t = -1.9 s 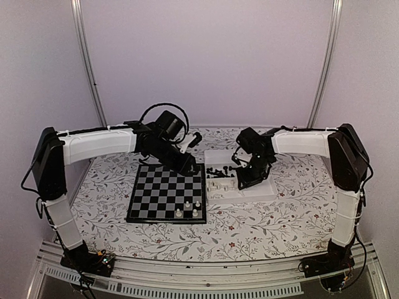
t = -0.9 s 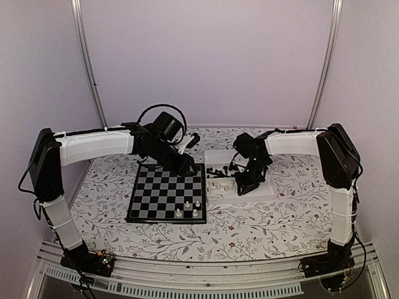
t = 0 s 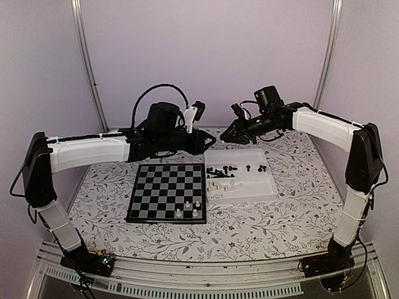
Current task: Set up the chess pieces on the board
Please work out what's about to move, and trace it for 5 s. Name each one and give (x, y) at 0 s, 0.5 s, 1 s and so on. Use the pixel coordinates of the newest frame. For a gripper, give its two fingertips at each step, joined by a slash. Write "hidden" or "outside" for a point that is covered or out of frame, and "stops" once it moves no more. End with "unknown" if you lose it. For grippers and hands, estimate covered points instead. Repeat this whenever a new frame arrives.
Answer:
white pawn: (223, 141) (221, 139) (220, 138) (220, 139) (220, 139) hidden hidden (153, 212) stops
robot's left gripper: (207, 137)/(215, 140) (212, 139)/(220, 141) (217, 142)/(224, 144) (216, 139)/(222, 140) (218, 139)/(219, 139) (199, 143)/(200, 143) (154, 197)/(156, 196) (148, 216)/(150, 216) (149, 218)/(151, 218) (148, 213)/(157, 213) (148, 214)/(155, 215)
robot's right gripper: (222, 138)/(223, 140) (218, 135)/(220, 136) (218, 136)/(219, 138) (218, 136)/(219, 137) (218, 134)/(220, 137) (230, 140)/(235, 146) (232, 145)/(237, 150) (234, 147)/(239, 151) stops

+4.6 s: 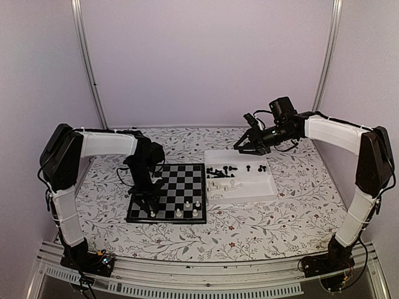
white pawn: (153, 214) (153, 214) (156, 211) (170, 200) (177, 203) (178, 206) stops
robot's left gripper: (148, 213)/(156, 213) (148, 214)/(154, 215) (152, 214)/(154, 214) (168, 201)/(170, 201) (175, 205)/(176, 205) (175, 206)/(178, 207) (171, 192)/(179, 193) (179, 145)/(187, 147) (181, 145)/(189, 147) stops
robot's right gripper: (235, 148)/(240, 151) (235, 148)/(240, 152) (236, 149)/(240, 153) (236, 150)/(240, 153) (236, 150)/(240, 154) (236, 151)/(240, 154) (237, 152)/(242, 155) (238, 180)/(243, 180) (240, 186)/(244, 184) stops

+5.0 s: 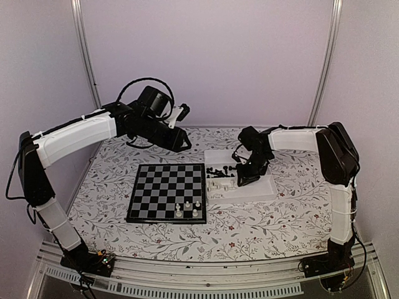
white pawn: (239, 185) (239, 186) (238, 187) (237, 183) (233, 178) (232, 176) (231, 173) (229, 171) hidden (166, 198) (168, 203)
robot's left gripper: (182, 145)/(190, 147) (183, 145)/(191, 147) (188, 145)/(196, 147) (196, 150)/(204, 152) (215, 167)/(221, 167) (225, 169)/(230, 168) (229, 171)/(231, 170) (222, 163)/(223, 163) (172, 183)/(174, 183) (162, 199)/(163, 199) (167, 203)/(169, 203)
robot's right gripper: (239, 185)/(243, 184) (237, 183)/(241, 183) (238, 185)/(239, 185) (239, 183)/(240, 183) (235, 179)/(236, 179) (233, 175)/(234, 175) (233, 175)/(234, 175) (234, 174)/(240, 175) (235, 180)/(242, 180) stops

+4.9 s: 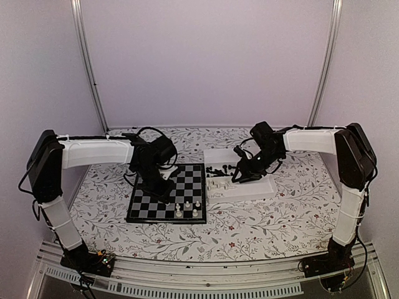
robot's left gripper: (166, 202)/(168, 202) (169, 205)/(171, 206) (166, 205)/(173, 208) (162, 183)/(171, 186) (177, 166)/(185, 169) (183, 164)/(191, 167) (184, 165)/(192, 168) (182, 170)/(190, 173) stops
robot's right gripper: (233, 181)/(240, 181) (233, 181)/(240, 181) (233, 181)/(240, 181) (233, 185)/(239, 185) (231, 187)/(238, 186) (229, 185)/(236, 184) (235, 189)/(243, 188) (231, 193)/(240, 194) (222, 183)/(230, 182) (224, 180)/(232, 178) (225, 185)/(232, 183)

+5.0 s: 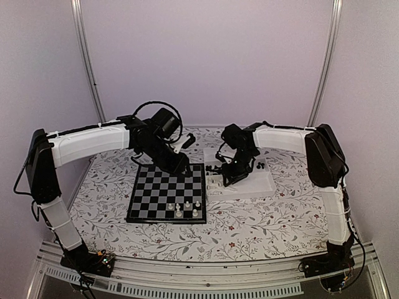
tall white chess piece: (227, 191) (227, 191) (227, 191) (226, 144) (220, 121) (217, 117) (216, 118) (209, 117) (196, 124) (193, 156) (191, 188)
robot's left gripper: (182, 173)/(190, 176) (182, 175)/(190, 177) (184, 174)/(192, 176) (189, 143)/(197, 146) (207, 120)/(216, 125) (211, 122)/(220, 126) (212, 119)/(219, 121) (211, 119)/(214, 120) (189, 128)/(191, 128) (186, 187)/(187, 188) (185, 198)/(186, 198)
robot's right gripper: (225, 186)/(231, 183) (226, 192)/(233, 189) (227, 191)/(230, 189) (228, 131)/(231, 133) (218, 114)/(220, 117) (216, 109)/(217, 112) (214, 112)/(215, 114) (214, 110)/(216, 115) (225, 122)/(230, 124) (200, 192)/(203, 181) (197, 205)/(200, 191)

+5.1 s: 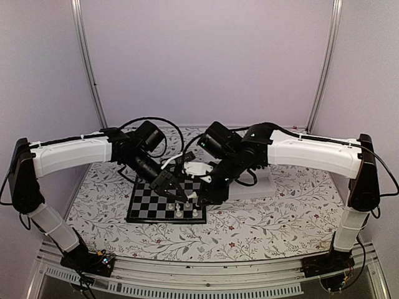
tall white chess piece: (190, 197) (192, 197) (192, 197) (192, 197) (188, 183) (187, 162) (190, 161) (183, 165) (160, 184) (156, 200) (160, 209)
robot's left gripper: (186, 199)/(186, 200) (188, 198)/(188, 198) (189, 198)/(189, 198) (190, 198)/(189, 198) (177, 169)/(178, 176) (183, 158)/(185, 163) (188, 161)/(189, 162) (184, 157)/(184, 158) (153, 182)/(156, 183) (150, 201)/(153, 201) (155, 213)/(158, 213)
robot's right gripper: (198, 206)/(200, 193) (194, 203)/(195, 189) (192, 206)/(193, 191) (195, 200)/(195, 197) (194, 181)/(195, 178) (190, 164)/(191, 162) (191, 166)/(192, 164) (206, 168)/(210, 162) (216, 164)/(223, 161) (209, 166)/(217, 163) (209, 171)/(217, 169)

